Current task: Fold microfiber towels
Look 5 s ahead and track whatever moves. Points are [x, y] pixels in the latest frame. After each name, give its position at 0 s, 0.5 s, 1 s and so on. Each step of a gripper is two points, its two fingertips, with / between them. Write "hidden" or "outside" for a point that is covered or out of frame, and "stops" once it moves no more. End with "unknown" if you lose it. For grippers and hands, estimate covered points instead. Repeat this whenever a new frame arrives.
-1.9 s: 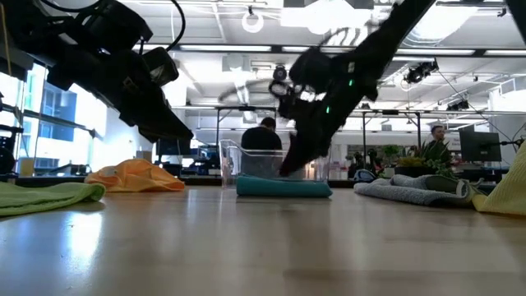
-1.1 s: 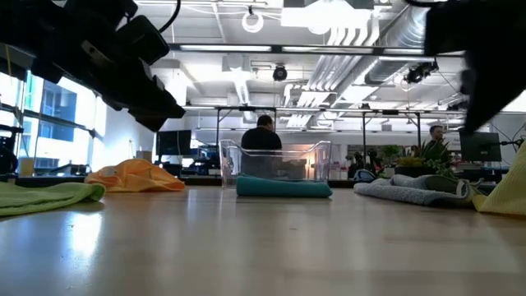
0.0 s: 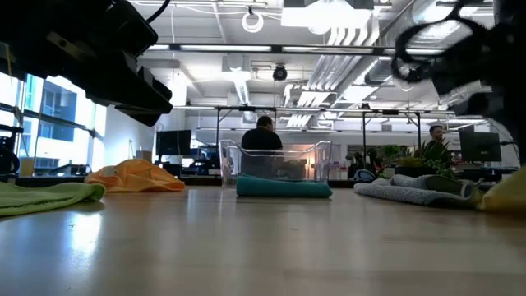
yellow microfiber towel: [508, 196] [380, 138] [281, 191] [278, 192] [278, 192] [278, 192] [255, 152] [227, 132] [217, 132] [219, 144] [241, 138]
robot's left gripper: [169, 110]/[169, 110] [168, 109]/[168, 109] [152, 117]/[152, 117] [134, 127]/[129, 125] [161, 112]/[146, 107] [174, 58]/[156, 47] [176, 35]/[157, 22] [198, 40]/[174, 19] [193, 18]/[191, 17] outside outside
robot's right gripper: outside [339, 48]/[339, 49] [280, 81]/[282, 89] [374, 96]/[350, 113] [399, 191]/[361, 166] [339, 202]/[338, 199] [244, 63]/[244, 63] [211, 21]/[212, 21] [202, 1]/[205, 4] outside/[315, 20] [272, 28]/[290, 46]

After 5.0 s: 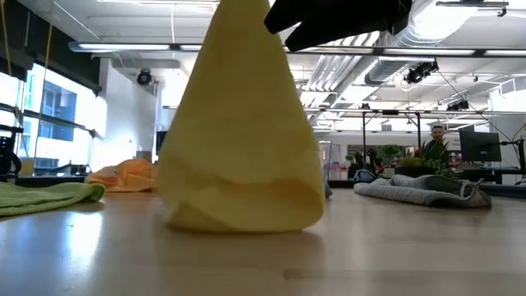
yellow microfiber towel: [241, 138] [224, 135] [207, 131] [192, 128] [180, 128] [173, 126] [186, 114] [243, 102] [272, 97] [259, 126] [265, 212]
robot's left gripper: outside outside outside outside outside outside outside outside outside [49, 8]/[49, 8] outside
robot's right gripper: [272, 28]/[290, 46] [285, 29]/[298, 45] [281, 99]/[283, 105] [253, 135]/[267, 139] [215, 185]/[233, 180] [215, 210]/[220, 208] [312, 93]/[313, 94] [364, 27]/[364, 27] [386, 25]/[386, 26] [491, 85]/[490, 85] outside

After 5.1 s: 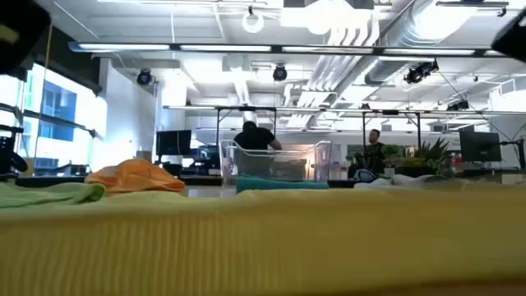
robot's left gripper: outside [113, 120]/[110, 120] [136, 186]/[136, 186] [155, 193]/[155, 193] [143, 199]/[143, 199] [151, 194]/[151, 194] [162, 196]/[162, 196] [39, 89]/[39, 89] outside outside outside
robot's right gripper: outside [363, 126]/[363, 126] [358, 197]/[358, 197] [379, 157]/[379, 157] [353, 198]/[353, 198] [361, 200]/[361, 200] [363, 191]/[363, 191] [404, 152]/[404, 152] outside outside outside

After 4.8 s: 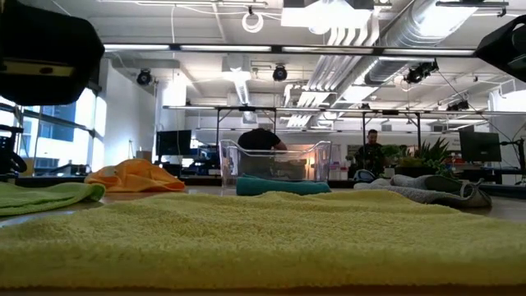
yellow microfiber towel: [267, 232] [267, 231] [228, 181] [224, 178] [218, 181] [224, 170] [245, 144] [228, 172] [234, 170] [255, 154] [266, 159]
robot's left gripper: outside outside outside [72, 55]/[72, 55] [61, 62]/[61, 62] [46, 46]/[46, 46] outside outside outside [51, 77]/[51, 77] [118, 72]/[118, 72]
robot's right gripper: outside outside outside outside outside outside outside outside outside outside [509, 78]/[507, 79]

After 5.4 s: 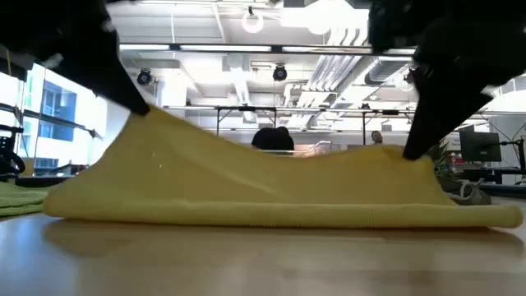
yellow microfiber towel: [263, 187] [284, 205] [284, 206] [275, 205] [263, 205] [266, 204] [270, 204] [270, 204] [271, 204] [247, 212] [221, 218]
robot's left gripper: [149, 114]/[149, 114] [148, 136]/[148, 138] [110, 126]/[101, 126] [102, 202]/[102, 202] [74, 190]/[74, 190] [102, 81]/[102, 81] [104, 149]/[104, 149] [132, 159]/[132, 159] [150, 198]/[150, 198] [128, 170]/[128, 170] [87, 153]/[87, 153]
robot's right gripper: [410, 159]/[410, 159] [397, 163]/[400, 160] [425, 145]/[424, 146] [428, 215]/[428, 215] [399, 202]/[399, 202] [392, 117]/[392, 117] [427, 203]/[427, 203] [419, 202]/[419, 202] [387, 157]/[387, 157] [363, 153]/[363, 153] [327, 200]/[327, 200]

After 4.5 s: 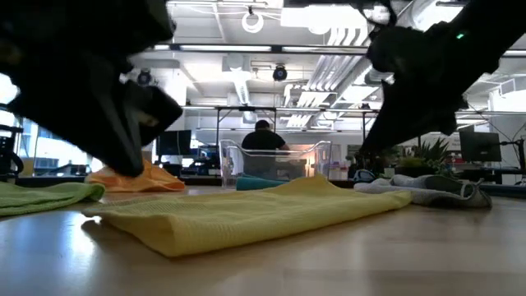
yellow microfiber towel: [247, 212] [221, 218] [201, 222] [211, 223] [270, 218] [278, 217] [298, 220] [349, 229] [370, 232] stops
robot's left gripper: [128, 170]/[128, 170] [87, 153]/[87, 153] [79, 186]/[79, 186] [58, 230]/[58, 230] outside [73, 185]/[73, 185] [150, 132]/[150, 132] [242, 122]/[242, 119] [268, 164]/[274, 160] [274, 172]/[280, 173] [276, 172]/[277, 172]
robot's right gripper: [363, 153]/[363, 153] [327, 200]/[327, 200] [287, 163]/[287, 163] [357, 198]/[357, 198] [345, 194]/[345, 194] [307, 152]/[307, 152] [379, 228]/[379, 228] [396, 150]/[396, 150] [383, 143]/[383, 143] [374, 138]/[374, 138] [374, 138]/[374, 139]

